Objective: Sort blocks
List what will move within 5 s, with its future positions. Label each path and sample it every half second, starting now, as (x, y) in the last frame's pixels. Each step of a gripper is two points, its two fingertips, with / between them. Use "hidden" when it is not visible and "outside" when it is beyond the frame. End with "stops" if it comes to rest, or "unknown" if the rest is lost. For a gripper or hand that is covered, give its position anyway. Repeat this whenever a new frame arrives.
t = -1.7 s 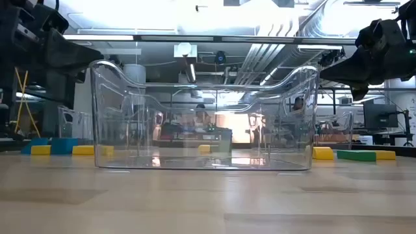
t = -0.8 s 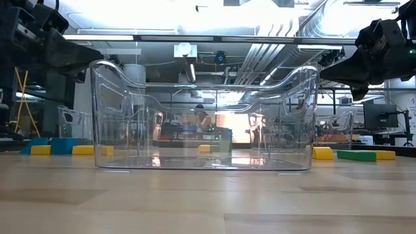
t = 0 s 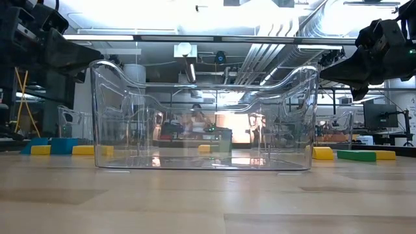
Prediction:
large clear plastic bin: (205, 119) (205, 119) (205, 119) (205, 119) (205, 119) (205, 119) (205, 119) (205, 119) (205, 119) (208, 119) (213, 119)
long yellow block: (376, 155) (376, 155) (376, 155) (376, 155) (376, 155) (376, 155) (376, 155) (376, 155) (376, 155) (373, 152) (369, 148)
robot's right gripper: (321, 75)/(321, 75) (321, 75)/(321, 75) (321, 75)/(321, 75) (321, 75)/(321, 75) (321, 75)/(321, 75) outside (368, 55)/(367, 60) (379, 116)/(371, 119) (386, 146)/(370, 142) (374, 159)/(356, 155) (383, 164)/(372, 162)

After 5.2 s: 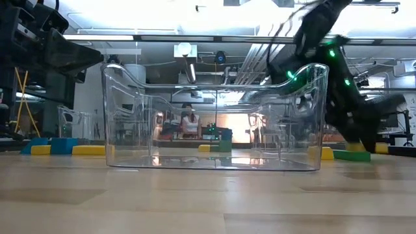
large clear plastic bin: (215, 120) (215, 120) (215, 120) (215, 120) (215, 120) (212, 119) (207, 119) (206, 119) (198, 118) (194, 118) (194, 118)
long yellow block: (367, 147) (310, 92) (291, 108) (293, 126) (294, 144) (294, 148) stops
thick yellow block: (321, 153) (321, 153) (321, 153) (321, 153) (321, 153) (314, 153) (304, 151) (361, 153) (395, 154) stops
robot's right gripper: (372, 151)/(362, 150) (304, 90)/(302, 91) (289, 99)/(298, 102) (302, 82)/(321, 91) (303, 141)/(333, 145) (299, 148)/(330, 151) (298, 148)/(327, 152) (300, 151)/(327, 154) (295, 148)/(317, 151) (272, 69)/(284, 76) outside/(331, 20)

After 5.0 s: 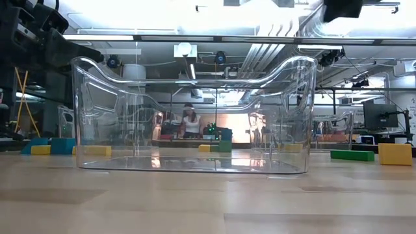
small yellow block: hidden hidden hidden hidden hidden (357, 51) (310, 53) (298, 101) (295, 147) stops
robot's right gripper: outside/(331, 20) outside outside outside outside outside (298, 59)/(305, 59) (275, 73)/(289, 80) (197, 83)/(213, 94) (192, 133)/(193, 134) (202, 141)/(202, 141)

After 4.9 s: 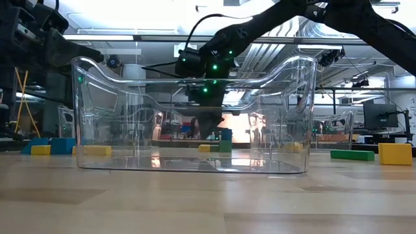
long yellow block: (205, 149) (201, 150) (202, 151) (215, 152) (215, 152) (216, 145) (218, 111) (247, 81) (281, 95) (283, 138) (281, 148)
robot's right gripper: (201, 140)/(202, 140) (203, 147)/(203, 147) (218, 155)/(218, 155) (220, 125)/(220, 125) (208, 138)/(212, 141) (206, 152)/(216, 152) (211, 149)/(216, 149) (245, 76)/(249, 76) (277, 80)/(282, 80) (269, 66)/(276, 69) outside

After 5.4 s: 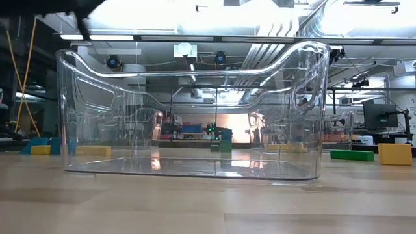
long yellow block: (92, 150) (92, 150) (94, 148) (101, 138) (108, 127) (159, 110) (240, 88) (283, 118) (291, 146) stops
robot's left gripper: outside (109, 86)/(109, 85) (97, 129)/(95, 127) (90, 149)/(82, 152) (88, 148)/(86, 149) (198, 43)/(200, 39) (265, 66)/(268, 62) (261, 60)/(271, 52) (189, 43)/(199, 35) (66, 94)/(89, 91) (56, 122)/(80, 122)

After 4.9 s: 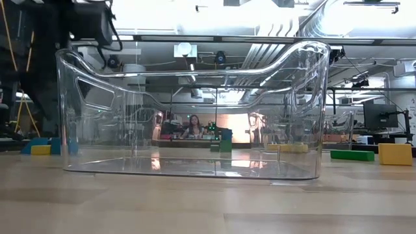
short yellow block: (41, 150) (41, 150) (54, 140) (76, 122) (98, 105) (152, 94) (226, 87) (284, 86) (278, 110) (272, 134) (268, 148)
blue rectangular block: (64, 146) (64, 146) (66, 146) (69, 147) (72, 147) stops
robot's left gripper: (51, 119)/(76, 119) (55, 129)/(78, 130) (57, 144)/(75, 147) (57, 149)/(69, 152) (83, 128)/(88, 128) (178, 38)/(180, 34) (266, 67)/(269, 63) (278, 72)/(286, 66) (236, 62)/(242, 49) (189, 28)/(193, 6) (172, 7)/outside
robot's right gripper: outside outside outside outside outside outside/(306, 0) outside/(306, 3) outside/(306, 3) (313, 2)/(318, 14) (398, 90)/(382, 100) (401, 151)/(384, 151)

